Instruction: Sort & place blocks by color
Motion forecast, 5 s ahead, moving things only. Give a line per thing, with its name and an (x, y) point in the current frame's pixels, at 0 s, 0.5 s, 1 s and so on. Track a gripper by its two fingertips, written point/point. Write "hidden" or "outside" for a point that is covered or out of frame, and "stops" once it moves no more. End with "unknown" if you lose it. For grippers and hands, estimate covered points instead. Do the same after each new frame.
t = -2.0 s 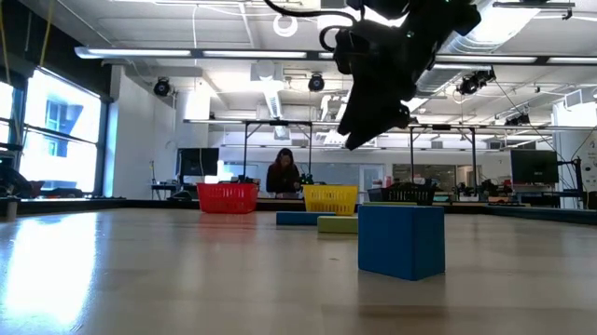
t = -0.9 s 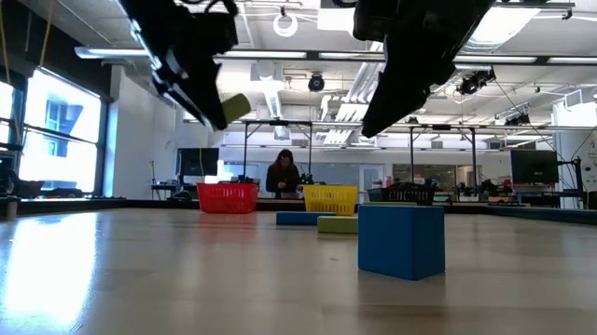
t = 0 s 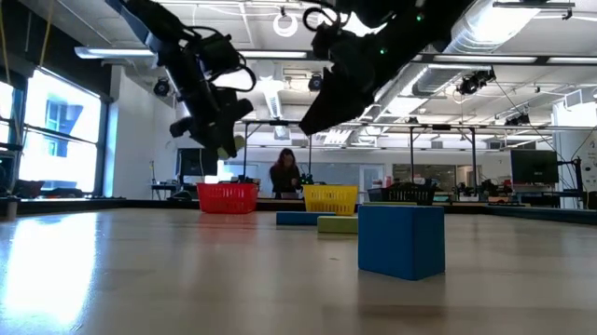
green cylinder block: (231, 147) (226, 172) (222, 187) hidden hidden hidden hidden hidden hidden hidden hidden
flat blue block: (306, 219) (306, 219) (306, 219) (306, 219) (301, 219) (329, 185) (360, 157) (388, 160) (398, 182) hidden hidden
robot's left gripper: (225, 156)/(232, 155) (222, 180)/(230, 179) (220, 189)/(232, 187) (228, 166)/(241, 161) (209, 121)/(217, 110) (183, 110)/(187, 99) (180, 100)/(182, 91) (167, 88)/(166, 75) (138, 72)/(130, 50) (76, 78)/(57, 51) outside
robot's right gripper: (300, 128)/(304, 133) (305, 175)/(306, 177) (312, 207)/(312, 205) (313, 215)/(313, 212) (314, 227)/(314, 225) (324, 206)/(325, 204) (368, 147)/(372, 145) (391, 165)/(396, 164) (398, 186)/(406, 184) (394, 184)/(405, 183) (380, 156)/(390, 157)

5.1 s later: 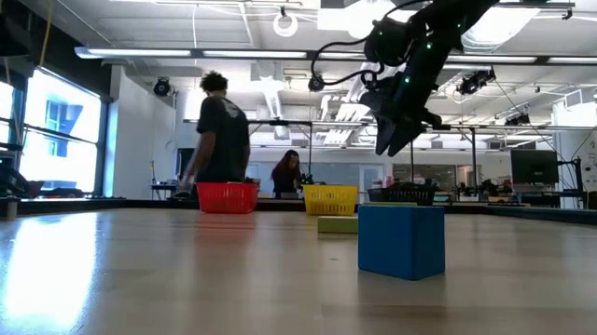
plain wooden block: hidden hidden hidden hidden hidden hidden hidden (243, 99) (269, 80) (295, 61) (305, 66)
robot's left gripper: outside outside outside outside outside (42, 167)/(18, 175) (179, 139)/(175, 144) (256, 108)/(258, 110) (292, 81)/(297, 79) (309, 66)/(316, 61) (305, 79)/(315, 75)
robot's right gripper: (378, 155)/(389, 156) (372, 152)/(382, 153) (371, 151)/(382, 153) (370, 151)/(381, 153) (367, 148)/(376, 151) (361, 137)/(367, 144) (330, 95)/(332, 106) (319, 69)/(316, 79) (303, 35)/(297, 50) (302, 34)/(296, 46) (299, 52)/(299, 59)

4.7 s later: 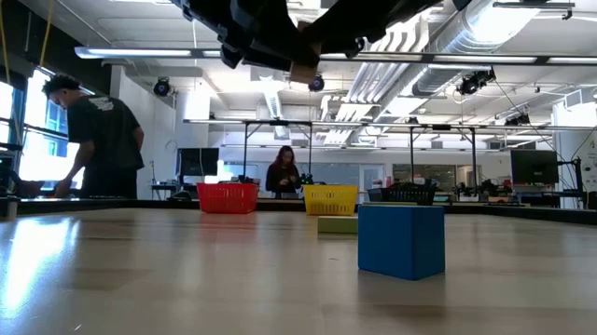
plain wooden block: (306, 53) (307, 76) (324, 103) (338, 129) (338, 157) (337, 183) (340, 193) stops
robot's left gripper: (308, 70)/(317, 64) (300, 87)/(313, 84) (280, 114)/(294, 115) (273, 120)/(286, 124) (271, 122)/(284, 126) (273, 124)/(285, 127) (272, 125)/(283, 128) (254, 139)/(263, 144) (252, 145)/(261, 147) stops
robot's right gripper: (300, 40)/(298, 47) (300, 65)/(301, 71) (320, 103)/(325, 104) (332, 130)/(337, 131) (329, 163)/(335, 166) (329, 173)/(338, 178) (328, 160)/(339, 166) (336, 140)/(345, 151) (363, 145)/(366, 155) (379, 157)/(376, 159) (389, 217)/(386, 211)

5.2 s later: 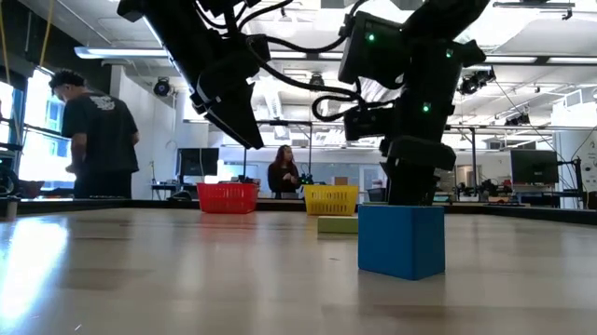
green rectangular block: (390, 215) (394, 209) (365, 181) (341, 151) (317, 121) (306, 106) (304, 103) (295, 114) (279, 137) (259, 149) (235, 154)
robot's left gripper: (252, 146)/(260, 147) (255, 144)/(258, 149) (274, 130)/(269, 138) (288, 112)/(286, 115) (297, 102)/(296, 99) (298, 102)/(295, 97) (297, 100)/(296, 98) (292, 106)/(290, 105) (274, 131)/(275, 135) (253, 142)/(258, 146) (231, 148)/(237, 151)
robot's right gripper: (390, 228)/(389, 222) (389, 222)/(389, 220) (359, 191)/(359, 191) (326, 153)/(325, 154) (305, 124)/(304, 125) (291, 110)/(291, 110) (294, 111)/(293, 113) (299, 114)/(298, 117) (345, 142)/(345, 152) (416, 166)/(414, 172) (499, 179)/(497, 177)

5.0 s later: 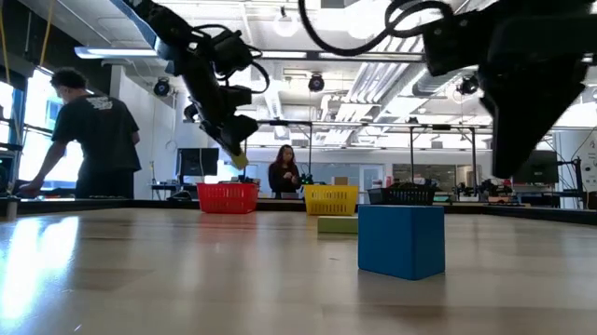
green rectangular block: (235, 154) (231, 169) (229, 178) hidden hidden hidden hidden hidden hidden hidden hidden
plain wooden block: hidden hidden hidden hidden hidden hidden hidden hidden (489, 161) (387, 149) (325, 137)
robot's left gripper: (231, 148)/(237, 151) (226, 170)/(232, 173) (223, 170)/(231, 175) (217, 166)/(228, 173) (226, 131)/(238, 132) (233, 110)/(243, 108) (234, 109)/(244, 107) (234, 110)/(244, 107) (243, 104)/(250, 98) (247, 93)/(251, 84) (245, 87)/(246, 77)
robot's right gripper: (499, 179)/(497, 177) (546, 176)/(545, 175) outside outside outside outside outside outside (496, 180)/(498, 180) (367, 168)/(368, 169) (316, 145)/(318, 146)

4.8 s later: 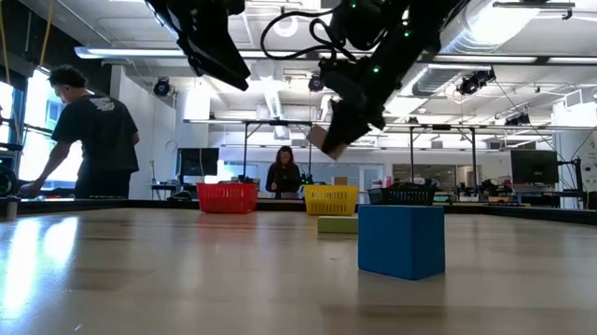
plain wooden block: (326, 142) (324, 129) (330, 150) (335, 170) (338, 175) hidden hidden hidden hidden hidden hidden
robot's left gripper: (247, 88)/(248, 78) (245, 87)/(245, 76) (243, 89)/(243, 78) (241, 90)/(242, 79) (240, 88)/(240, 76) (234, 93)/(234, 81) (221, 102)/(222, 97) (212, 107)/(213, 105) stops
robot's right gripper: (326, 153)/(327, 154) (319, 138)/(321, 138) (328, 159)/(330, 159) (333, 178)/(335, 177) (335, 184)/(340, 183) (328, 175)/(335, 176) (334, 176)/(339, 179) (338, 168)/(340, 174) (344, 166)/(345, 169) (356, 217)/(356, 213) (360, 232)/(362, 229)

